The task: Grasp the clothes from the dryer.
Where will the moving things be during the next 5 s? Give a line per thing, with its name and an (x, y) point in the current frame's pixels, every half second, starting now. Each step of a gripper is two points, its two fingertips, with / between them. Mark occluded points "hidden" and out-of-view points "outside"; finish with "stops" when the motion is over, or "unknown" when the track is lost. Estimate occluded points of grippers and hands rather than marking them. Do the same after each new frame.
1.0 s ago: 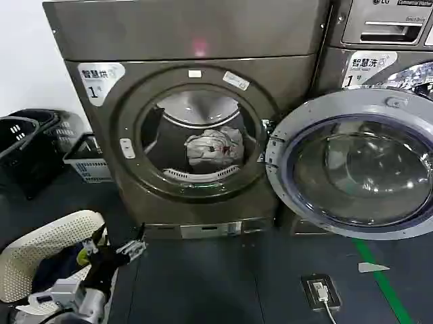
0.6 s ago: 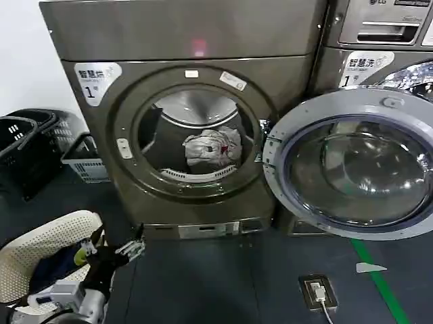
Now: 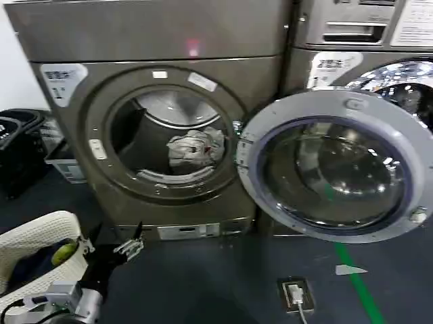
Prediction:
light grey garment: (196, 148) (186, 149) (186, 153) (185, 160) (184, 170) (183, 182) (182, 193) (182, 198) stops
black two-finger gripper: (101, 222)/(141, 221) (104, 220)/(143, 220) (110, 215)/(147, 216) (108, 216)/(147, 217) (109, 215)/(148, 215) (109, 216)/(147, 217) (109, 216)/(147, 217) (115, 208)/(151, 210) (128, 190)/(161, 193) (143, 172)/(170, 176) (154, 169)/(178, 172)

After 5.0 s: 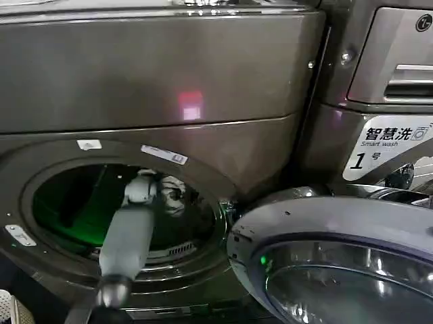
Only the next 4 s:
black two-finger gripper: (154, 169)/(178, 172) (158, 171)/(181, 173) (162, 184)/(184, 179) (168, 198)/(187, 187) (170, 206)/(188, 192) (173, 203)/(184, 195) (176, 198)/(181, 194) (171, 190)/(176, 187) (167, 181)/(172, 179)

